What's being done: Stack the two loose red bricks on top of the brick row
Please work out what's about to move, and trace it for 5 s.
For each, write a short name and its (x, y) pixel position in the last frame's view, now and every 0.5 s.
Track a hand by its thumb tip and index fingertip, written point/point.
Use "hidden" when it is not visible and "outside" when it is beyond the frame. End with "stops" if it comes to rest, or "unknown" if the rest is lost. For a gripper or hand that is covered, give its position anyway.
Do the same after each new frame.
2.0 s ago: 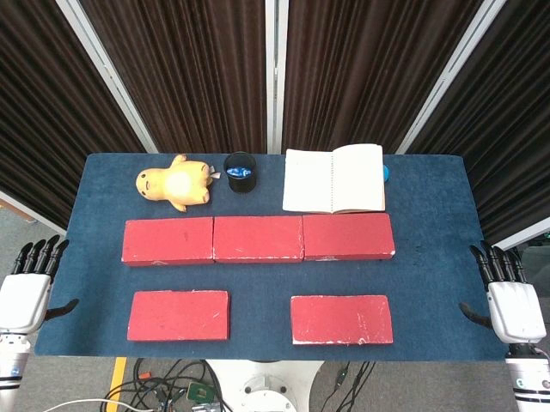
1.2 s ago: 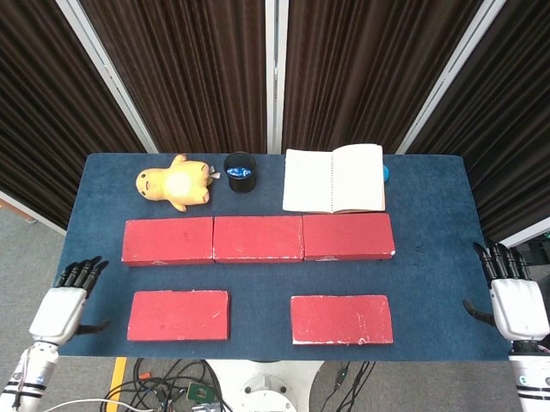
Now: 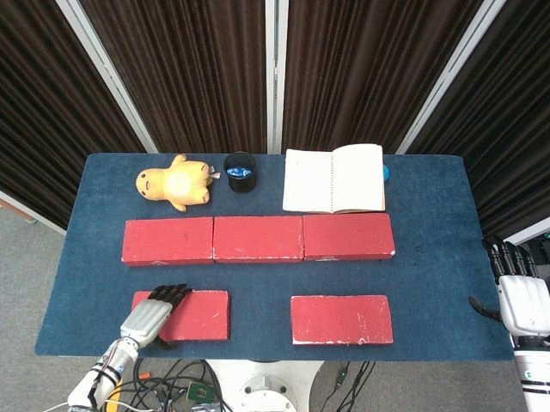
red brick: (179, 315) (179, 314) (179, 314) (179, 314) (180, 302) (186, 260) (199, 235) (203, 236) stops
left robot hand: (176, 347)/(192, 289) (174, 342)/(188, 284) (171, 342)/(187, 286) (169, 342)/(186, 285) (171, 330)/(186, 271) (176, 289)/(188, 229) (190, 260)/(199, 206) (195, 259)/(207, 205) stops

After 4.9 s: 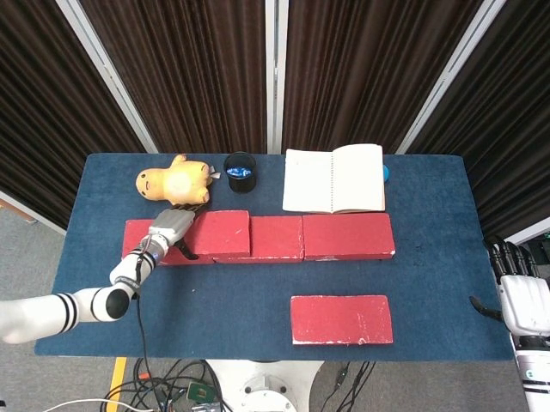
left robot hand: (198, 258)/(209, 204) (198, 258)/(211, 204) (200, 258)/(212, 205) (200, 258)/(212, 205) (200, 258)/(212, 205) (201, 258)/(213, 206) (202, 258)/(214, 206) (203, 257)/(216, 206) (177, 246)/(186, 189) (103, 270)/(94, 209) (87, 301)/(73, 242)
right robot hand: (469, 297)/(483, 240) (468, 298)/(480, 241) (468, 298)/(480, 241) (468, 298)/(480, 241) (469, 298)/(481, 241) (470, 298)/(482, 241) (471, 298)/(484, 241) (473, 297)/(487, 240) (460, 300)/(467, 242) (411, 340)/(391, 282) (374, 354)/(345, 300)

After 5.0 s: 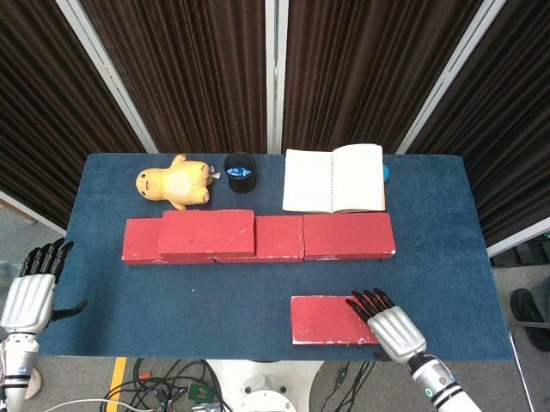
scuffed red brick: (341, 319) (341, 319) (339, 317) (339, 315) (339, 316) (343, 305) (335, 259) (325, 218) (310, 226) (305, 229) (302, 233)
left robot hand: (87, 301)/(73, 242) (86, 308)/(74, 249) stops
right robot hand: (374, 354)/(345, 300) (358, 348)/(334, 295) (347, 343)/(326, 290) (345, 342)/(323, 288) (345, 342)/(323, 288) (350, 333)/(326, 276) (344, 288)/(319, 230) (333, 245)/(307, 191) (319, 250)/(294, 198) (313, 252)/(290, 201) (310, 255)/(287, 205)

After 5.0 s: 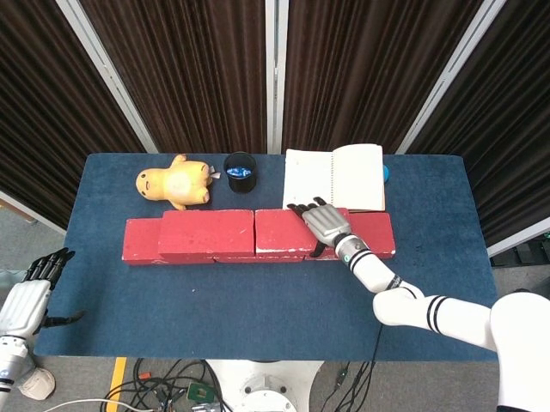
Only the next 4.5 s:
right robot hand: (310, 255)/(287, 205) (309, 255)/(286, 205) (308, 254)/(286, 204) (308, 255)/(285, 205) (306, 256)/(283, 206) (306, 256)/(283, 206) (306, 256)/(283, 206) (314, 255)/(290, 202) (362, 264)/(343, 206) (418, 280)/(407, 221)

